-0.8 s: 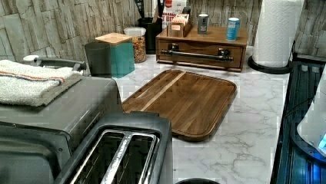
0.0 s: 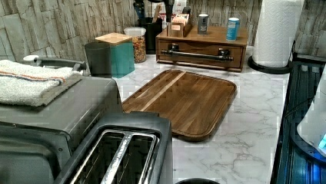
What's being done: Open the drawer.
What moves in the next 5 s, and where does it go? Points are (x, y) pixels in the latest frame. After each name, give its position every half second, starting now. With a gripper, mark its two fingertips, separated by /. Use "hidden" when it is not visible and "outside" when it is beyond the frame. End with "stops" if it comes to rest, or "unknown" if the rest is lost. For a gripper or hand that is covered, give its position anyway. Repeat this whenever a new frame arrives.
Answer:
black robot gripper: (142, 19)/(169, 22) (158, 27)/(176, 25) (175, 36)/(183, 27) (193, 43)/(195, 32) (202, 44)/(204, 32) (199, 44)/(202, 34) (190, 51)/(194, 39) (186, 57)/(191, 45) (186, 62)/(191, 49) (190, 70)/(194, 56) (191, 70)/(195, 57)

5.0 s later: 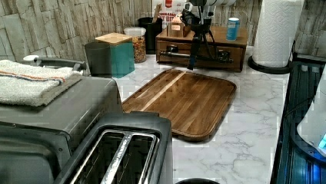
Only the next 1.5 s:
wooden drawer with metal handle: (199, 54) (199, 56) (196, 61) (193, 66)
black robot gripper: (191, 70)/(195, 57) (192, 79)/(196, 64) (185, 90)/(191, 73) (185, 101)/(190, 82)

